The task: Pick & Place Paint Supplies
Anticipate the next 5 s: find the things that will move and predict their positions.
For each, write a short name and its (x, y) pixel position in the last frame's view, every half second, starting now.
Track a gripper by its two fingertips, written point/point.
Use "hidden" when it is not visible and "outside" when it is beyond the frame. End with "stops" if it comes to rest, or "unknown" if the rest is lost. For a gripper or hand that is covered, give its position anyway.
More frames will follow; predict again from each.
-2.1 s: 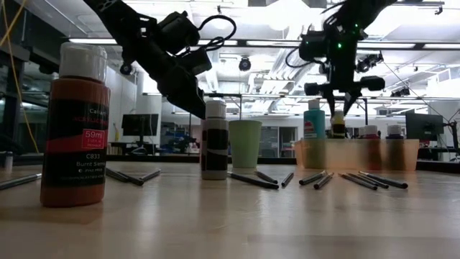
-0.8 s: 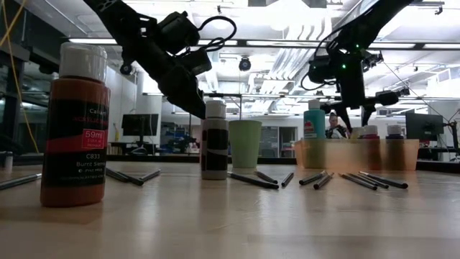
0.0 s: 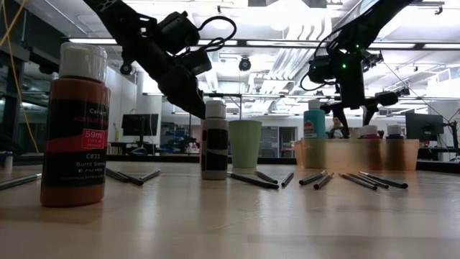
light gray paint bottle: (215, 140) (215, 140) (215, 140) (215, 140) (216, 140) (216, 140) (216, 140) (218, 140) (218, 140) (219, 140) (224, 128)
robot's left gripper: (214, 110)/(212, 108) (210, 110)/(206, 108) (197, 108)/(185, 101) (200, 113)/(176, 109) (208, 136)/(173, 134) (229, 126)/(199, 128) (231, 134)/(202, 135) (234, 138)/(205, 137) (237, 136)/(209, 137) (234, 150)/(215, 151) (229, 152)/(220, 151)
robot's right gripper: (352, 133)/(367, 131) (344, 123)/(365, 121) (318, 94)/(336, 95) (300, 84)/(317, 87) (293, 78)/(309, 82) (291, 75)/(307, 80) (285, 67)/(301, 73) (281, 61)/(298, 68) (279, 58)/(296, 66) (278, 56)/(294, 64) (273, 47)/(288, 59)

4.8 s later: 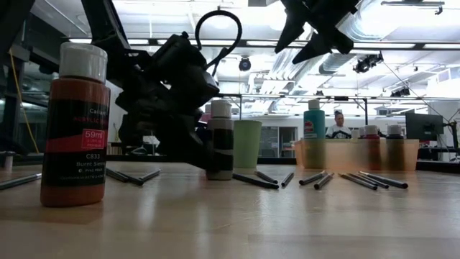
light gray paint bottle: (220, 140) (230, 109) (239, 91) (243, 86) (244, 85) (243, 87) (244, 87) (261, 80) (290, 69) (321, 90) (336, 131)
robot's left gripper: (229, 153)/(218, 153) (239, 121)/(233, 119) (245, 102)/(241, 100) (250, 94)/(247, 92) (248, 97)/(244, 95) (248, 97)/(244, 94) (246, 98)/(242, 96) (233, 96)/(228, 92) (225, 89)/(221, 83) stops
robot's right gripper: (276, 53)/(292, 63) (271, 39)/(283, 55) (257, 7)/(262, 30) (258, 29)/(261, 46) (244, 56)/(247, 66) (241, 64)/(243, 71) (239, 63)/(242, 69) (256, 58)/(261, 64) (286, 54)/(293, 57) (315, 80)/(323, 80) (331, 116)/(340, 116)

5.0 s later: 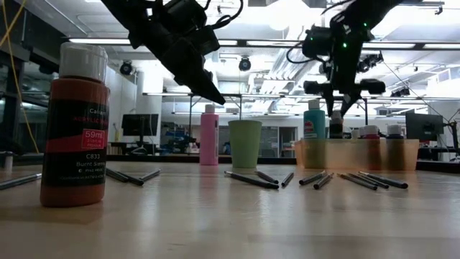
light gray paint bottle: (336, 131) (344, 143) (345, 144) (344, 148) stops
burnt sienna paint bottle: (76, 125) (76, 125) (76, 125) (76, 125) (76, 125) (76, 125) (76, 125) (76, 125) (76, 125) (80, 126) (89, 126)
robot's left gripper: (224, 90)/(220, 84) (224, 90)/(220, 84) (224, 90)/(220, 84) (224, 90)/(220, 84) (222, 89)/(218, 83) (188, 87)/(175, 78) (133, 109)/(106, 88) (129, 105)/(80, 89) (118, 134)/(9, 118) (133, 164)/(10, 162) (131, 157)/(51, 149)
robot's right gripper: (331, 116)/(340, 116) (339, 128)/(348, 128) (341, 128)/(349, 129) (338, 135)/(349, 136) (334, 127)/(350, 128) (323, 90)/(337, 94) (295, 65)/(305, 72) (295, 37)/(301, 50) (301, 20)/(305, 35) (305, 12)/(308, 30) (306, 15)/(309, 32)

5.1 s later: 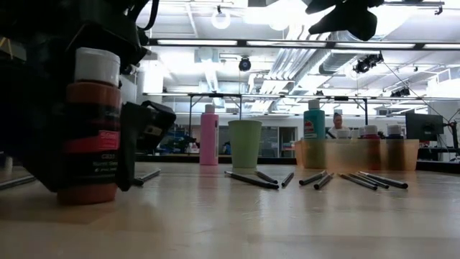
burnt sienna paint bottle: (91, 127) (159, 106) (257, 43) (265, 32) (260, 33) (259, 36) (259, 40) (259, 40) (259, 41) (259, 42) (265, 63)
robot's left gripper: (125, 157)/(60, 150) (171, 127)/(151, 115) (267, 61)/(266, 47) (275, 47)/(278, 35) (266, 55)/(267, 43) (265, 59)/(267, 48) (265, 58)/(267, 47) (265, 57)/(267, 46) (265, 57)/(267, 46) (265, 58)/(267, 45) (257, 65)/(257, 48)
robot's right gripper: (306, 15)/(309, 32) (306, 14)/(309, 32) (301, 5)/(302, 26) (280, 15)/(284, 36) (276, 0)/(277, 24) outside/(275, 8) outside/(271, 13) outside/(261, 23) (253, 2)/(256, 22) (255, 8)/(257, 21) (259, 24)/(262, 35)

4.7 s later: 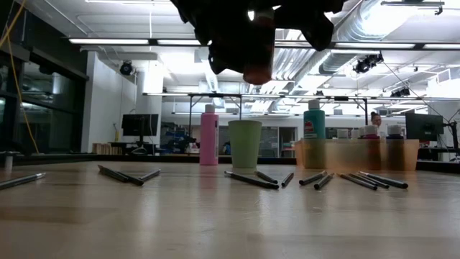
burnt sienna paint bottle: (259, 42) (268, 77) (271, 96) (277, 100) (303, 114) (323, 127) (328, 136) (333, 142) (337, 145) (341, 147) (346, 148)
robot's left gripper: (265, 59)/(268, 42) (230, 73)/(229, 59) (228, 69)/(229, 65) (222, 79)/(221, 73) (217, 81)/(216, 75) stops
robot's right gripper: (255, 8)/(257, 22) (261, 47)/(266, 56) (262, 76)/(269, 79) (272, 83)/(279, 85) (300, 95)/(307, 97) (317, 111)/(325, 112) (325, 125)/(333, 125) (327, 125)/(336, 125) (333, 125)/(342, 126) (337, 127)/(347, 127) (342, 129)/(352, 128)

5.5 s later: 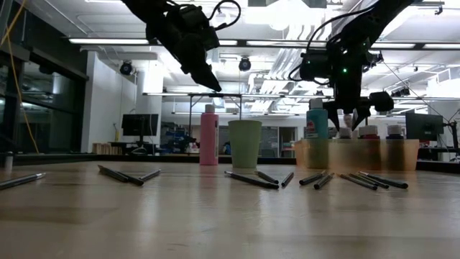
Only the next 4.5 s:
pink paint bottle: (209, 135) (209, 135) (209, 135) (209, 135) (209, 135) (209, 135) (209, 135) (209, 135) (209, 135) (221, 100)
robot's left gripper: (219, 79)/(216, 73) (219, 79)/(216, 73) (217, 81)/(214, 74) (218, 80)/(216, 74) (209, 89)/(213, 84) (203, 88)/(210, 87) (208, 91)/(210, 88) (210, 104)/(212, 101) (211, 103)/(212, 101) (220, 68)/(222, 67)
robot's right gripper: (341, 129)/(353, 129) (339, 128)/(352, 128) (333, 114)/(346, 115) (309, 94)/(321, 96) (272, 57)/(279, 62) (266, 51)/(271, 58) (266, 51)/(270, 59) (267, 56)/(272, 64) stops

